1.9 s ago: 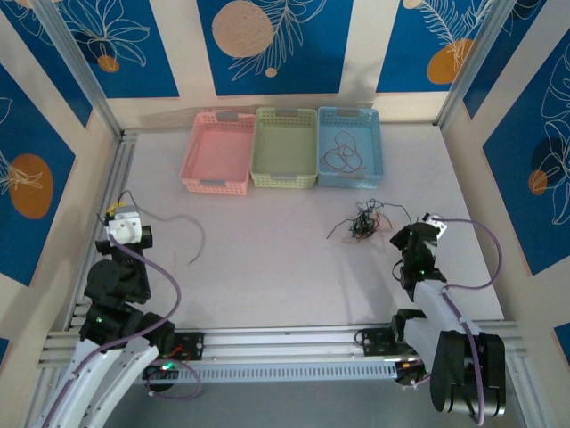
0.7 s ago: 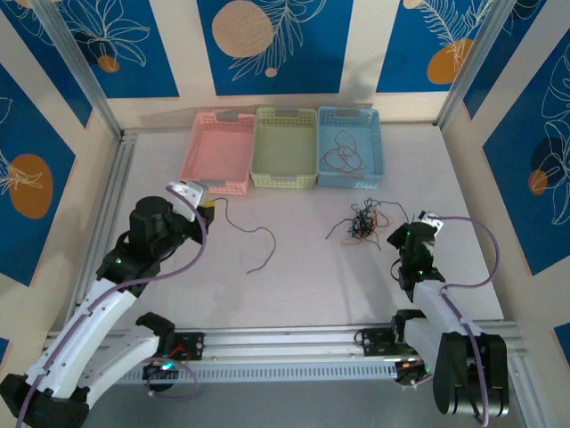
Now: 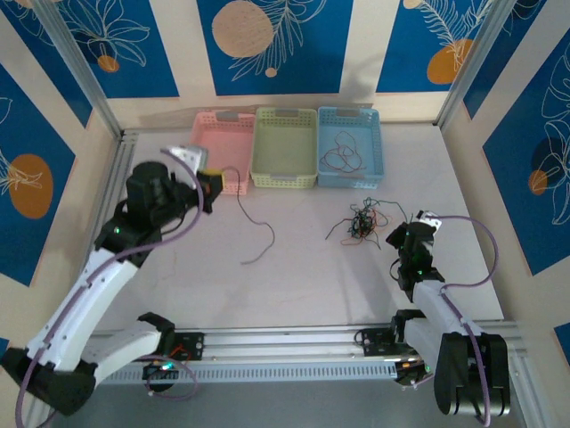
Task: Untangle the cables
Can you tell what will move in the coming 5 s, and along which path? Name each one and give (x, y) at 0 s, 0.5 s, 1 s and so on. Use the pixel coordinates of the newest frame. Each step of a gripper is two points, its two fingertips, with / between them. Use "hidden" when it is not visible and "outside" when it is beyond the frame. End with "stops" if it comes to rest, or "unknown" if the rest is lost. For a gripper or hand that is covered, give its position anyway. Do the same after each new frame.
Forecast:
short black cable: (250, 218) (263, 194) (276, 170) (286, 150) (283, 148) stops
kinked red cable: (367, 228) (365, 227) (363, 226) (362, 226) (357, 225) (324, 232) (290, 265) (294, 267) (294, 267) (294, 266) (287, 252)
short green cable: (363, 219) (361, 219) (359, 218) (357, 218) (352, 218) (319, 232) (284, 268) (289, 269) (289, 269) (291, 267) (286, 251)
long green cable: (371, 215) (369, 214) (367, 213) (365, 212) (359, 212) (324, 223) (286, 254) (289, 254) (289, 254) (290, 253) (290, 240)
long black cable: (359, 225) (357, 224) (355, 223) (354, 223) (349, 223) (318, 236) (286, 270) (289, 272) (289, 271) (289, 269) (283, 255)
robot's left gripper: (222, 174)/(222, 174) (234, 83)/(235, 83) (261, 98)/(262, 98) (273, 158)/(288, 160) (254, 113)/(274, 118) (228, 188)/(247, 193) (264, 234)/(279, 244) (264, 249)/(272, 256) (262, 253)/(274, 263) (266, 264)/(274, 272) (267, 263)/(267, 263)
robot's right gripper: (407, 225)/(407, 225) (400, 222)/(401, 223) (398, 222)/(399, 222) (397, 222)/(397, 223) (395, 222)/(396, 222) (353, 209)/(353, 209) (313, 224)/(313, 224) (314, 220)/(314, 220) (315, 219)/(315, 219) (319, 218)/(319, 218) (320, 217)/(321, 217)

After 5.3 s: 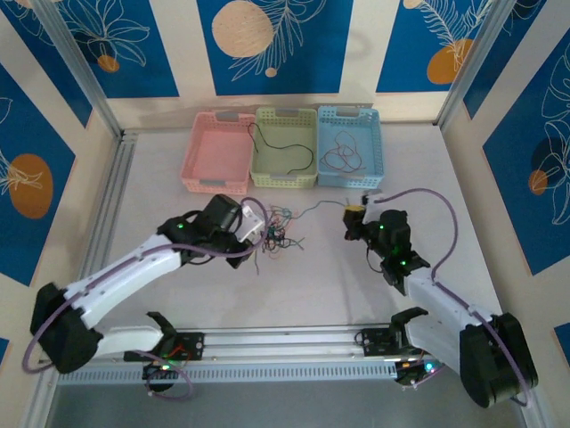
kinked red cable: (277, 235) (230, 227) (232, 231) (279, 241) (280, 247) (272, 245) (265, 241) (265, 240) (265, 240) (279, 236) (313, 227)
short green cable: (277, 231) (231, 228) (230, 225) (275, 232) (277, 236) (271, 233) (265, 228) (265, 228) (265, 228) (261, 226) (249, 223)
long green cable: (289, 223) (233, 223) (222, 226) (264, 234) (267, 239) (260, 237) (253, 233) (253, 232) (253, 232) (248, 229) (237, 221)
long black cable: (273, 238) (228, 224) (227, 222) (269, 233) (272, 237) (265, 234) (258, 229) (258, 229) (258, 228) (253, 225) (241, 216)
robot's left gripper: (252, 249)/(252, 249) (190, 226)/(190, 227) (199, 228)/(200, 229) (246, 234)/(246, 235) (247, 240)/(247, 240) (241, 236)/(241, 237) (233, 232)/(233, 232) (233, 230)/(233, 231) (233, 230)/(233, 231) (233, 230)/(233, 231) (228, 227)/(228, 228)
robot's right gripper: (346, 208)/(347, 208) (399, 224)/(400, 224) (397, 225)/(398, 225) (367, 214)/(373, 217) (302, 228)/(313, 215) (295, 242)/(306, 227) (331, 217)/(347, 208) (289, 245)/(299, 229) (285, 253)/(292, 239) (285, 248)/(286, 246) (324, 216)/(324, 216)

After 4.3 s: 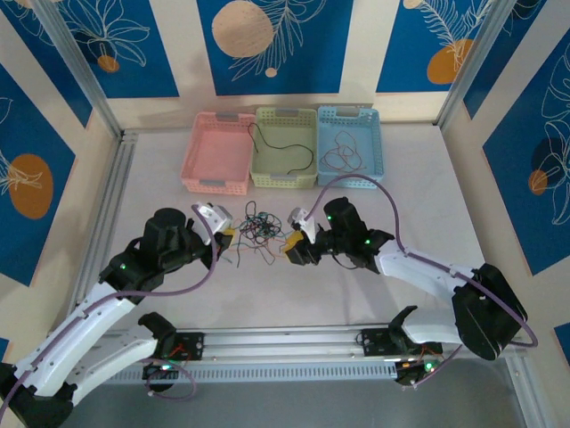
kinked red cable: (265, 240) (299, 231) (333, 222) (367, 213) (354, 210) (348, 156) (363, 120) (356, 94) (362, 100) (350, 123) (347, 143)
short green cable: (265, 227) (254, 224) (242, 221) (230, 218) (234, 220) stops
long green cable: (253, 232) (241, 224) (230, 216) (218, 209) (223, 210) stops
long black cable: (258, 228) (246, 219) (234, 210) (222, 202) (227, 204) stops
robot's left gripper: (233, 230)/(233, 231) (232, 230)/(232, 230) (217, 223)/(217, 223) (198, 215)/(199, 216) (203, 217)/(204, 217) stops
robot's right gripper: (283, 251)/(287, 243) (297, 233)/(297, 233) (378, 212)/(378, 212) (391, 220)/(391, 221) (376, 200)/(377, 201) (374, 120)/(374, 120) (384, 56)/(385, 56) (389, 34)/(390, 34) (386, 36)/(387, 36) (366, 69)/(366, 70) (354, 120)/(358, 123)

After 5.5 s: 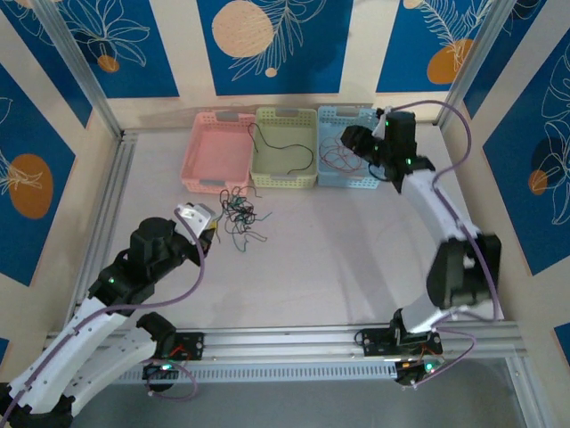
short green cable: (245, 222) (271, 235) (277, 239) (276, 238) (273, 236) (272, 231) (272, 227) (308, 209) (322, 207) (325, 208) (320, 205)
long green cable: (233, 214) (254, 231) (260, 235) (258, 234) (256, 233) (253, 231) (250, 229) (217, 211) (202, 205) (198, 210) (213, 214)
long black cable: (238, 210) (259, 229) (264, 233) (262, 232) (260, 231) (258, 228) (254, 224) (251, 205) (247, 198) (245, 198) (249, 204)
robot's left gripper: (212, 222)/(213, 222) (230, 231)/(231, 232) (233, 234)/(233, 234) (232, 234)/(232, 234) (231, 233)/(232, 234) (228, 230)/(228, 231) (223, 227)/(223, 228) (185, 214)/(186, 214) (171, 211)/(172, 211) (158, 209)/(159, 209) (174, 211)/(175, 211)
robot's right gripper: (344, 135)/(354, 141) (300, 224)/(308, 220) (292, 232)/(300, 222) (288, 240)/(295, 231) (283, 239)/(290, 232) (279, 240)/(284, 235) (284, 234)/(284, 234) (357, 217)/(357, 217) (370, 224)/(371, 225) (376, 228)/(376, 228) (361, 222)/(362, 222)

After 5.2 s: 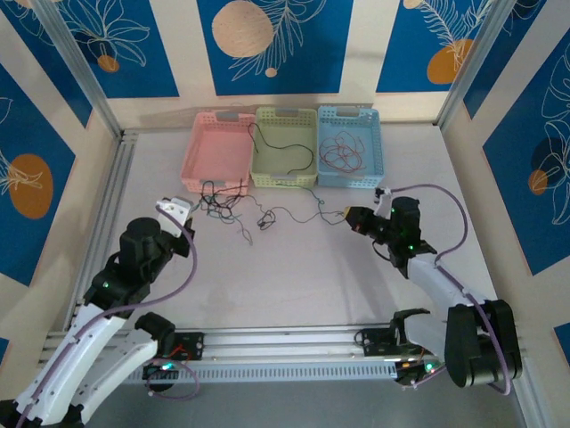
short black cable: (281, 148) (281, 148) (281, 148) (281, 148) (281, 148) (286, 158) (300, 191) (296, 183) (291, 175) (290, 172) (289, 170)
kinked red cable: (342, 152) (342, 152) (342, 152) (342, 152) (342, 152) (347, 154) (361, 163) (361, 160) stops
short green cable: (315, 202) (310, 212) (307, 219) (306, 219) (306, 219) (320, 224) (331, 230) (309, 219) (288, 209) (293, 177) (299, 162)
long black cable: (252, 207) (251, 213) (253, 218) (253, 218) (253, 218) (256, 218) (259, 218) (253, 214) (248, 210) (250, 211) (255, 211)
looped red cable: (343, 155) (343, 155) (343, 155) (343, 155) (343, 155) (348, 157) (363, 165) (363, 163) stops
green plastic basket: (284, 147) (284, 147) (284, 147) (284, 147) (284, 147) (290, 158) (307, 193) (301, 185) (296, 177) (294, 175) (293, 174)
blue plastic basket: (350, 147) (350, 147) (350, 147) (350, 147) (350, 147) (354, 149) (367, 157) (368, 156) stops
robot's right gripper: (346, 211)/(346, 211) (320, 216)/(328, 215) (322, 215)/(334, 214) (303, 206)/(317, 209) (302, 217)/(313, 218) (315, 213)/(315, 213) (330, 212)/(330, 212) (310, 219)/(310, 219) (286, 204)/(286, 204) (280, 181)/(280, 181) (336, 150)/(336, 150)

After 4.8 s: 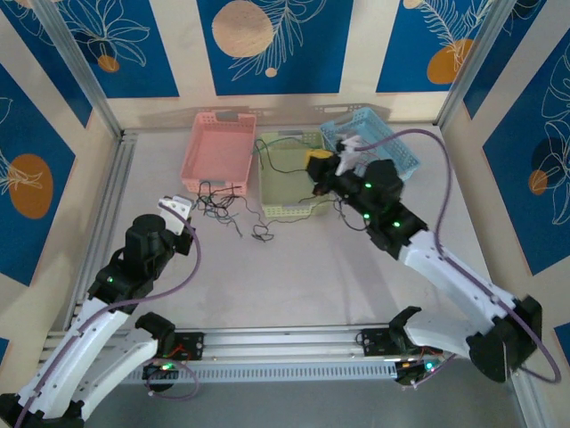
short green cable: (300, 155) (297, 173) (294, 189) (291, 202) (285, 204) (278, 201) (265, 189) (259, 187) (255, 187) (236, 185) (212, 183)
long green cable: (217, 214) (227, 217) (245, 240) stops
long black cable: (252, 211) (258, 211) (272, 236) (272, 238) (272, 238) (271, 236) (267, 229) (265, 228) (265, 229) (267, 232) (270, 235)
robot's left gripper: (184, 213)/(184, 213) (194, 215)/(195, 216) (209, 209)/(232, 227) (255, 187)/(270, 215) (274, 208)/(283, 221) (269, 209)/(269, 210) (242, 202)/(243, 202) (240, 202)/(240, 203) (238, 204)/(239, 204) (218, 211)/(219, 211) (188, 200)/(189, 200)
robot's right gripper: (307, 153)/(308, 153) (312, 168)/(312, 168) (308, 188)/(308, 187) (301, 207)/(301, 207) (298, 216)/(298, 215) (301, 226)/(309, 203) (319, 228)/(337, 209) (282, 220)/(298, 199) (280, 198)/(280, 198) (317, 186)/(318, 186) (330, 197)/(330, 197)

